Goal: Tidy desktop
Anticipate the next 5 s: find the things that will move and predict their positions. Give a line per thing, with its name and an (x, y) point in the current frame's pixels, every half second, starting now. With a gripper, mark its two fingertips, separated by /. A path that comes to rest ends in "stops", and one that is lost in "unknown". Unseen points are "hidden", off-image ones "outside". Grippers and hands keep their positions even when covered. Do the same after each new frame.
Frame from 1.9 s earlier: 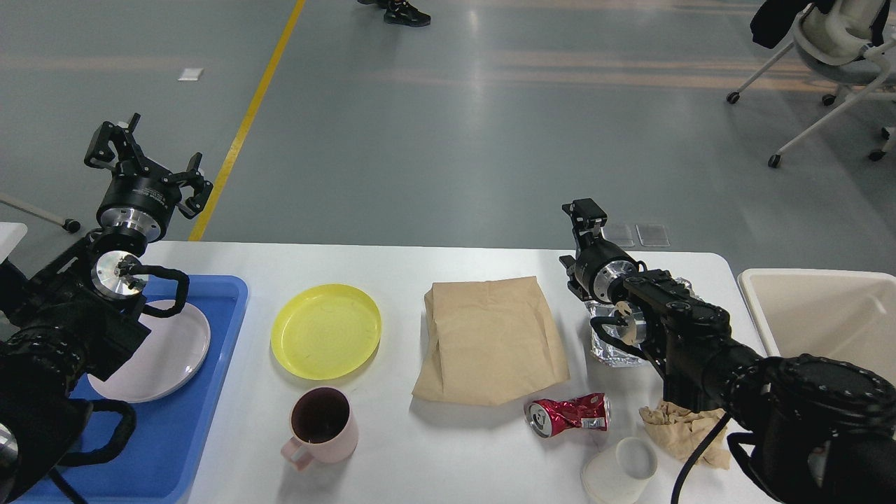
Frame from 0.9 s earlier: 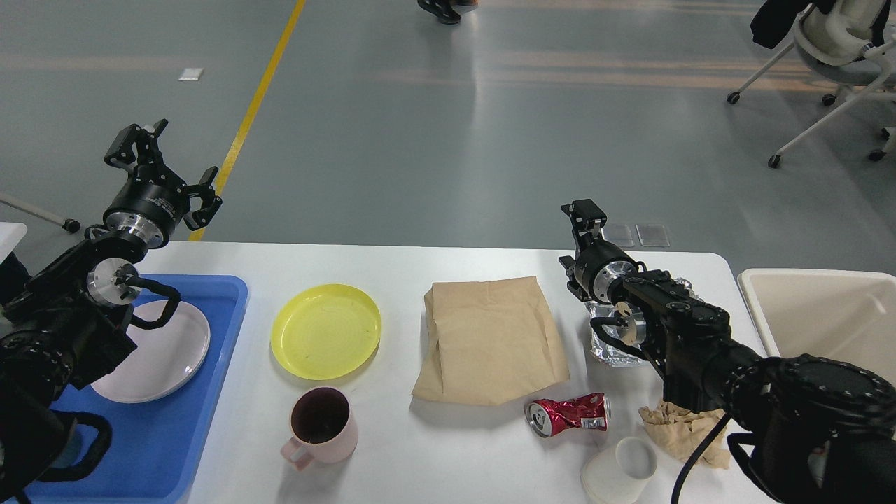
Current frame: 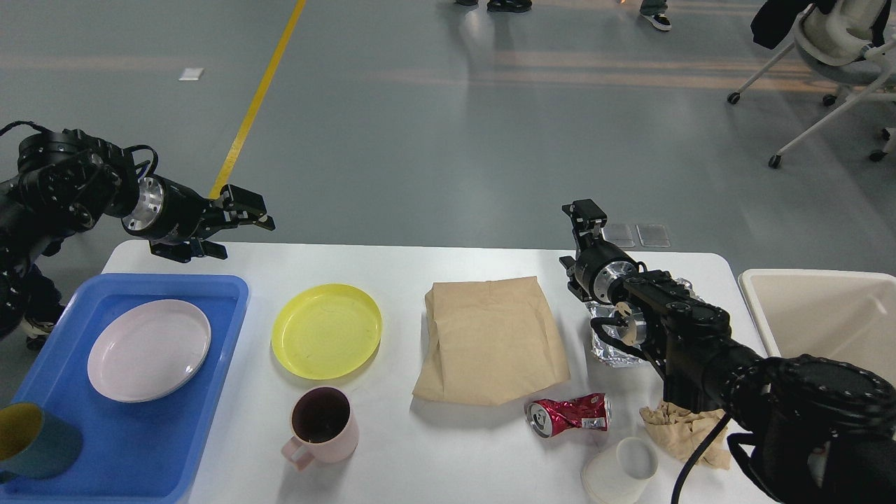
pink mug: (322, 427) (322, 427) (322, 427) (322, 427) (320, 426) (317, 410) (314, 390) (259, 382) (185, 413) (117, 443) (119, 447)
robot's left gripper: (269, 225)/(225, 251) (278, 267)/(223, 278) (287, 401)/(226, 394) (306, 413)/(247, 409) (296, 424)/(257, 420) (290, 422)/(290, 422) (297, 400)/(297, 400) (217, 331)/(217, 331) (103, 392)/(103, 392) (82, 448)/(82, 448) (98, 451)/(75, 459)

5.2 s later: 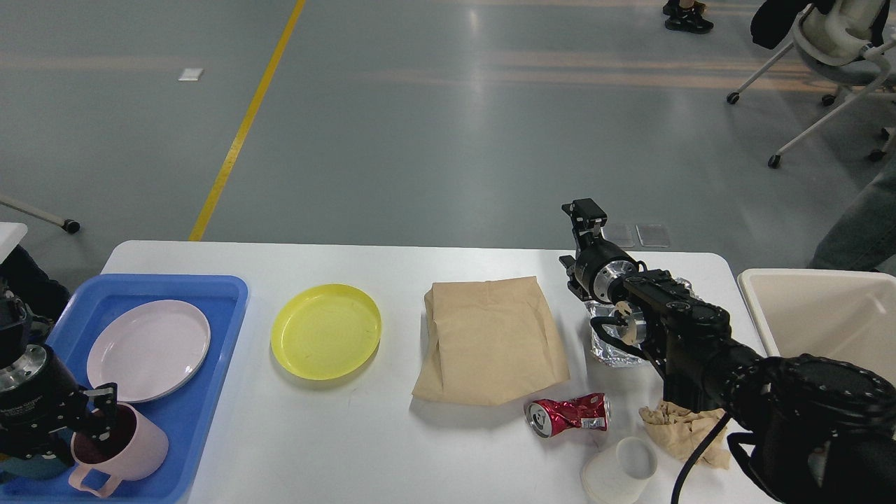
yellow plate: (326, 332) (326, 332) (326, 332) (326, 332) (326, 332) (326, 332) (326, 332) (322, 344) (310, 371) (281, 311) (175, 289)
robot's left gripper: (106, 448)/(67, 461) (117, 413)/(44, 433) (225, 311)/(160, 312) (289, 337)/(235, 332) (283, 334)/(229, 336) (294, 348)/(242, 355) (288, 350)/(237, 358) (269, 364)/(259, 366) (255, 377)/(255, 377) (230, 313)/(230, 313) (97, 294)/(97, 294)

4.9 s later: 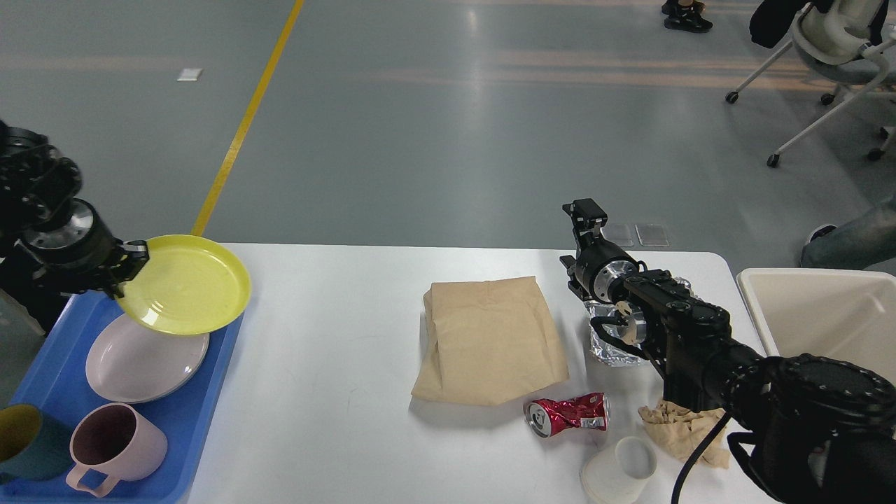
yellow plate: (182, 284) (123, 325) (138, 328) (139, 340) (150, 347) stops
robot's left gripper: (117, 290)/(117, 290) (49, 336)/(49, 336) (62, 342)/(62, 342) (91, 324)/(47, 341) (97, 294)/(39, 326) (125, 256)/(95, 303) (116, 217)/(120, 270) (86, 171)/(135, 212) (90, 139)/(141, 181) (128, 156)/(174, 197) (193, 185)/(232, 225)

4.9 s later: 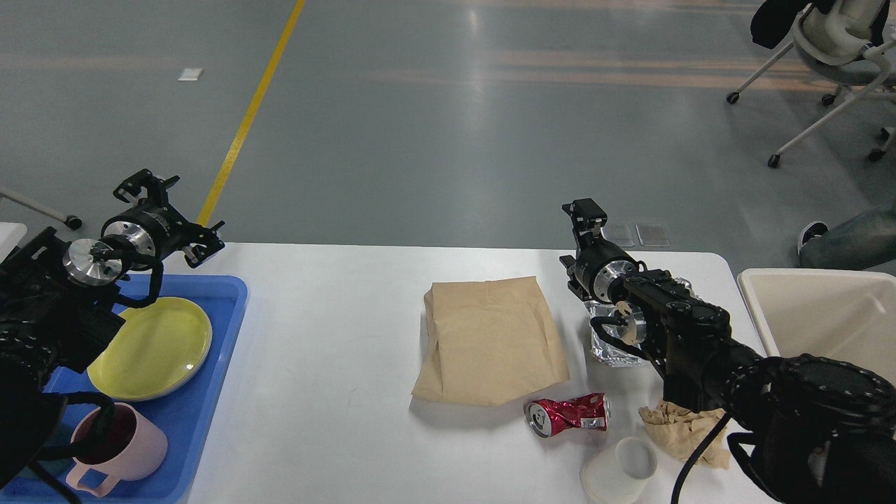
robot's left gripper: (187, 185)/(226, 225) (185, 196)/(226, 234) (163, 191)/(211, 225) (130, 191)/(187, 217) stops
robot's right gripper: (565, 206)/(563, 253) (565, 206)/(563, 253) (565, 206)/(563, 253) (565, 206)/(563, 253) (565, 206)/(563, 253) (565, 206)/(563, 253) (565, 206)/(563, 253) (607, 170)/(596, 219) (619, 157)/(607, 206) (620, 164)/(607, 213) (611, 156)/(600, 205)

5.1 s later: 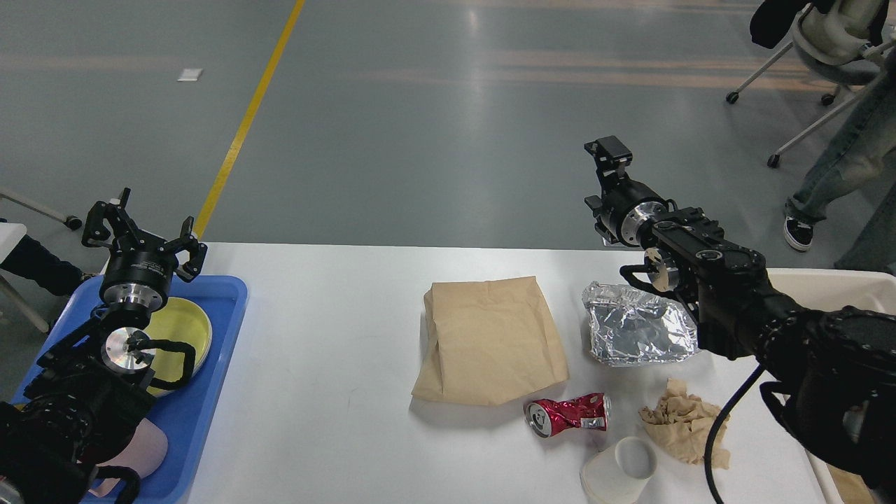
aluminium foil tray: (651, 323) (651, 323) (651, 323) (651, 323) (651, 323) (651, 323) (651, 323) (660, 317) (700, 239) (785, 168) (858, 275)
robot's right gripper: (597, 146)/(593, 196) (526, 215)/(574, 233) (523, 274)/(581, 258) (535, 323)/(590, 308) (584, 322)/(639, 315) (587, 334)/(640, 331) (593, 335)/(612, 334) (607, 335)/(607, 335) (631, 264)/(631, 264) (703, 134)/(703, 134) (828, 277)/(830, 277)

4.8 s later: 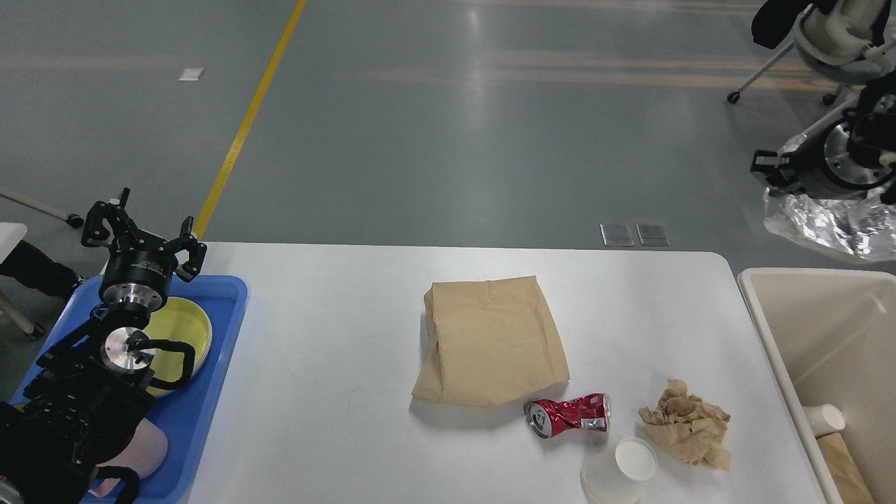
aluminium foil tray: (839, 203) (883, 372) (866, 441) (857, 465) stops
crumpled brown paper: (686, 426) (686, 426) (686, 426) (686, 426) (686, 426) (686, 428) (686, 432) (697, 375) (735, 262) (838, 284) hidden
robot's right gripper: (784, 204)/(784, 204) (829, 319)/outside (782, 306)/(848, 321) (658, 265)/(726, 259) (679, 364)/(748, 356) (688, 415)/(754, 414) (691, 434)/(701, 435) (694, 399)/(694, 399) (724, 249)/(724, 249) (847, 262)/(847, 262) outside

